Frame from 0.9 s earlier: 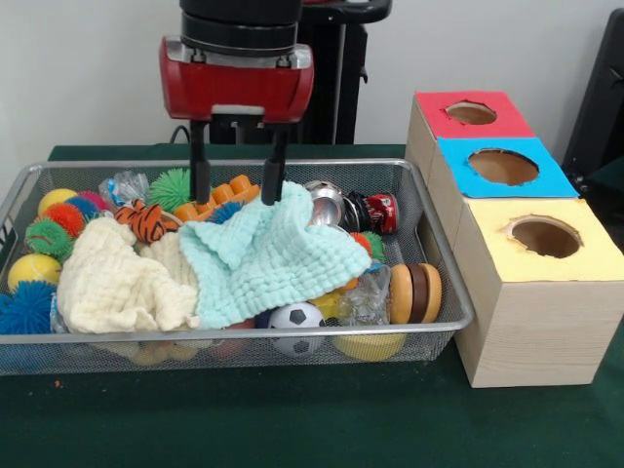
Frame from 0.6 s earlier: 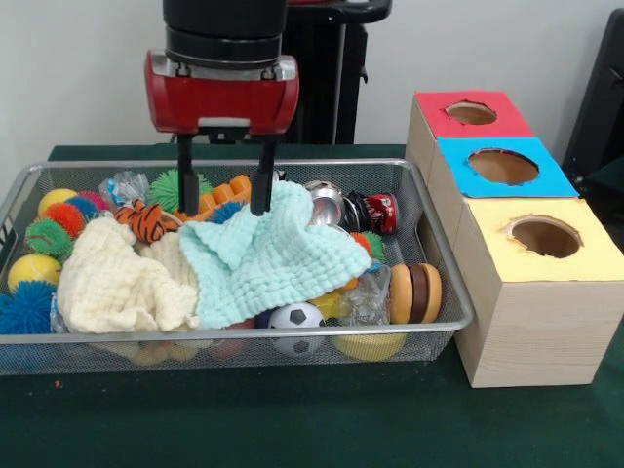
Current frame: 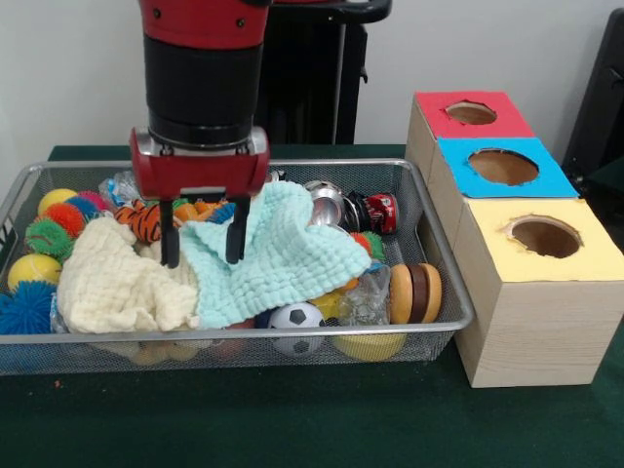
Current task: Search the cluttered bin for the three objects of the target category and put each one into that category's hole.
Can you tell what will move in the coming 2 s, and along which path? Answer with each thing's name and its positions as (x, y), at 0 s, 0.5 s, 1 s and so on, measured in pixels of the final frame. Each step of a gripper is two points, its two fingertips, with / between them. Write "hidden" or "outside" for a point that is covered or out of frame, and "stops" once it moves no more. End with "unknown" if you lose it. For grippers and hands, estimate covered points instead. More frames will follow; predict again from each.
gripper: (220, 265)/(174, 269) (223, 302)/(182, 308) (222, 335)/(186, 342) (205, 335)/(205, 335) (236, 297)/(226, 300)

